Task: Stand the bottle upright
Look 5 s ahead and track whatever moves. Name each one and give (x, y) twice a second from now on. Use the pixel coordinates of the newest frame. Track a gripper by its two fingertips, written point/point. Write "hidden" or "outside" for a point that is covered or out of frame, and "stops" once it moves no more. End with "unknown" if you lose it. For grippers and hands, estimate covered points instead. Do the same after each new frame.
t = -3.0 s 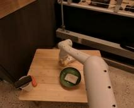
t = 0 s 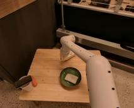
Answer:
clear plastic bottle: (69, 57) (70, 56) (71, 55) (73, 54) (74, 54) (71, 54) (68, 55) (69, 58) (69, 59) (68, 59) (68, 59)
robot's right gripper: (63, 60)/(61, 57) (65, 57)/(62, 54) (68, 57)/(65, 53) (70, 56)/(66, 53) (70, 56)/(67, 54) (67, 53)/(66, 52) (66, 55)/(65, 54) (66, 57)/(65, 56) (65, 56)/(65, 55) (64, 55)/(64, 55) (64, 54)/(64, 53)

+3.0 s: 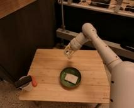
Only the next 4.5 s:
clear plastic bottle: (68, 55) (69, 58) (69, 59) (68, 59) (68, 59) (68, 60) stops
robot's right gripper: (66, 55)/(65, 54) (66, 57)/(65, 56) (65, 56)/(65, 55) (64, 55)/(64, 55) (64, 54)/(64, 53) (65, 54)/(65, 54) (65, 55)/(65, 54) (66, 58)/(64, 51) (67, 60)/(64, 50) (66, 60)/(64, 50)

